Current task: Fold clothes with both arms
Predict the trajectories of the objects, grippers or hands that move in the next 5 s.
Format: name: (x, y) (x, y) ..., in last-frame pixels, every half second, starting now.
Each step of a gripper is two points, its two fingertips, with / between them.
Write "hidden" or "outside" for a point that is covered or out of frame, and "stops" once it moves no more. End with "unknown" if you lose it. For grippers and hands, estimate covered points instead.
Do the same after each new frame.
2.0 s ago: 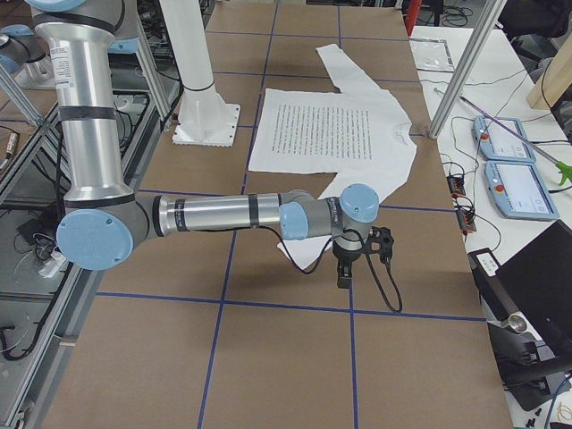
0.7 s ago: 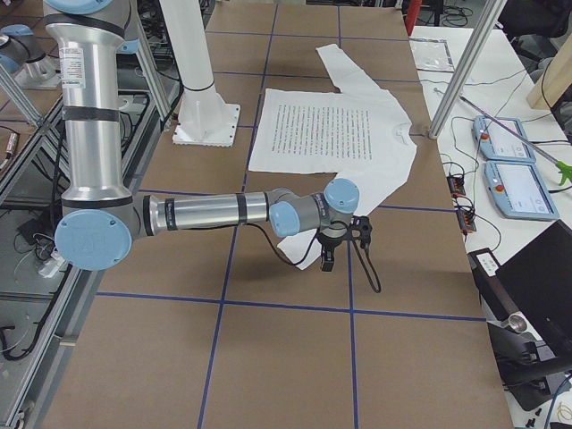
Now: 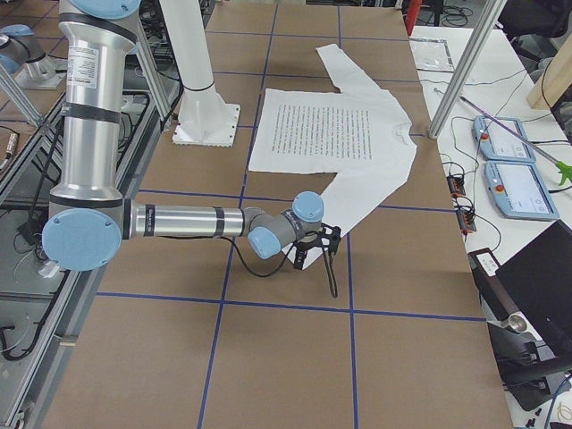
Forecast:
white long-sleeve printed shirt: (345, 139) (345, 139) (345, 139) (345, 138) (345, 138) (345, 138) (344, 133) (343, 127) (341, 123) stops
robot's right gripper: (306, 242)/(300, 264) (303, 251)/(296, 271) (302, 254)/(296, 273) (304, 256)/(299, 268) (301, 255)/(301, 256) (310, 220)/(310, 220) (336, 154)/(336, 155) (364, 96)/(364, 97) (361, 74)/(361, 74) (353, 72)/(353, 72) (355, 68)/(352, 72)

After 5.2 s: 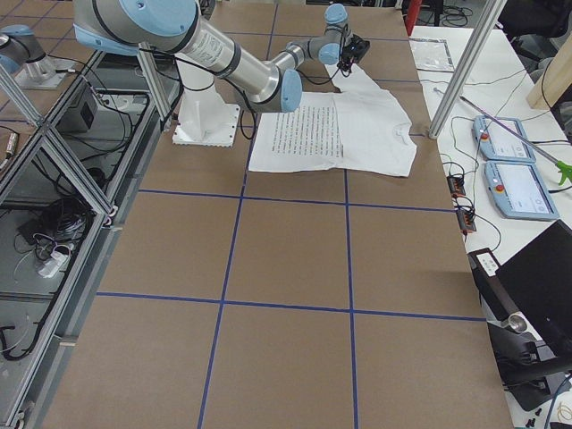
robot's left gripper: (334, 3)/(332, 9) (333, 21)/(332, 27) (334, 34)/(333, 39) (333, 42)/(332, 47) stops
robot's right gripper: (357, 64)/(350, 73) (364, 54)/(352, 70) (365, 65)/(352, 81) (365, 68)/(352, 84) stops

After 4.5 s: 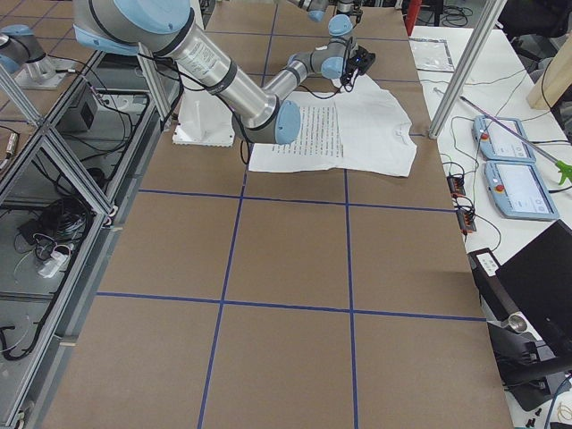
robot's left gripper: (339, 40)/(338, 46) (336, 42)/(334, 47) (333, 43)/(332, 48) (333, 44)/(332, 48) (332, 47)/(332, 47) (335, 47)/(335, 48) (338, 49)/(338, 49) (344, 73)/(344, 73) (341, 111)/(341, 111) (329, 138)/(329, 138) (328, 141)/(330, 142)
robot's right gripper: (364, 70)/(351, 86) (364, 70)/(351, 86) (364, 70)/(350, 86) (364, 70)/(350, 86) (363, 70)/(350, 86) (362, 77)/(349, 93) (370, 104)/(357, 122) (367, 144)/(357, 164) (363, 158)/(353, 179) stops

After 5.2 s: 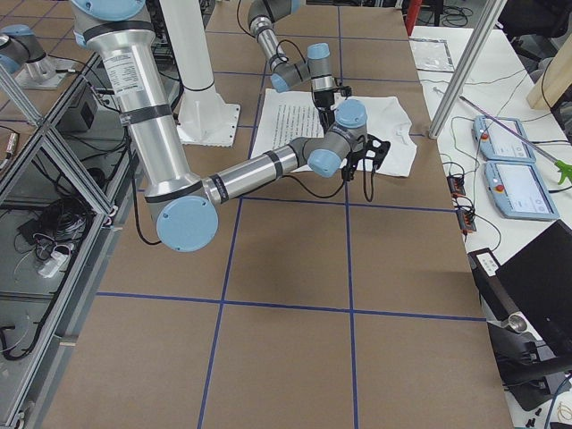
robot's left gripper: (328, 136)/(332, 138) (326, 105)/(328, 108) (321, 83)/(320, 88) (318, 79)/(317, 84) (317, 78)/(316, 83) (317, 78)/(316, 83) (317, 78)/(316, 83) (308, 75)/(309, 80) (289, 76)/(292, 82) (273, 85)/(277, 91) (270, 88)/(272, 94)
robot's right gripper: (361, 156)/(350, 177) (317, 146)/(305, 164) (273, 147)/(260, 162) (257, 155)/(244, 168) (256, 159)/(244, 170) (254, 164)/(246, 171) (251, 167)/(249, 168) (250, 164)/(250, 164) stops

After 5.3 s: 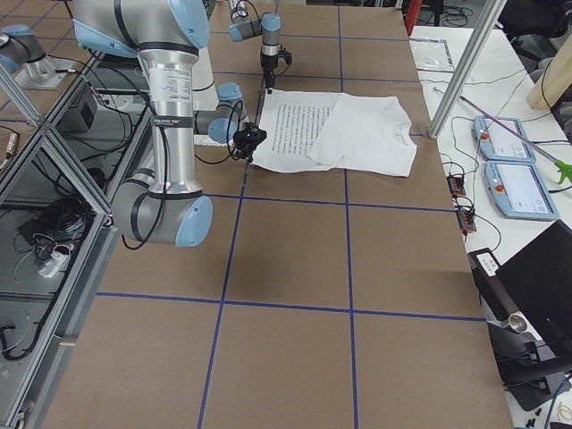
white long-sleeve printed shirt: (336, 132) (330, 131) (324, 129) (319, 128) (323, 129) (329, 130) (336, 130) (344, 130) (350, 130) stops
robot's left gripper: (268, 90)/(270, 95) (267, 92)/(268, 92) (259, 86)/(259, 86) (245, 80)/(246, 81) (252, 76)/(252, 76) (293, 71)/(293, 72) (330, 76)/(330, 76) (359, 78)/(359, 79) (368, 86)/(369, 86) (369, 85)/(371, 87) (371, 82)/(374, 85)
robot's right gripper: (251, 161)/(251, 162) (252, 161)/(251, 161) (244, 160)/(244, 160) (232, 153)/(231, 153) (242, 142)/(242, 143) (284, 144)/(284, 144) (333, 152)/(333, 152) (366, 159)/(366, 159) (377, 167)/(377, 167) (381, 159)/(377, 163) (365, 146)/(358, 155)

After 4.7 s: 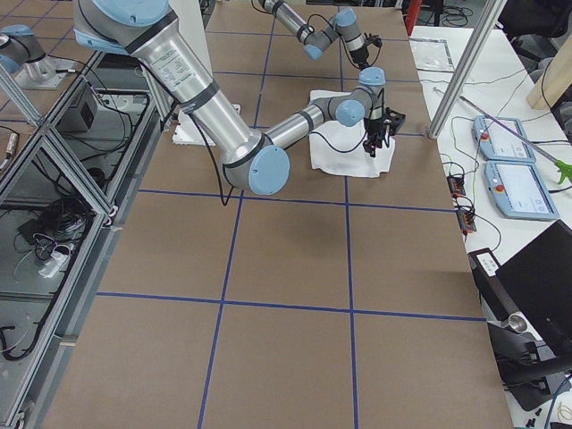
white long-sleeve printed shirt: (351, 132) (351, 132) (351, 132) (351, 132) (351, 132) (344, 135) (301, 148) (293, 151) stops
robot's left gripper: (370, 83)/(373, 86) (371, 81)/(374, 84) (371, 80)/(374, 84) (371, 80)/(373, 83) (370, 80)/(373, 83) (369, 79)/(372, 82) (344, 76)/(347, 76) (304, 84)/(310, 84) (282, 98)/(288, 102) (284, 103)/(289, 107) (288, 104)/(292, 107)
robot's right gripper: (380, 149)/(373, 158) (346, 150)/(336, 159) (325, 156)/(313, 166) (321, 158)/(310, 167) (315, 162)/(311, 165) (298, 150)/(298, 150) (243, 143)/(242, 143) (235, 136)/(223, 143) (293, 131)/(276, 144) (315, 134)/(299, 149) (316, 136)/(301, 150)

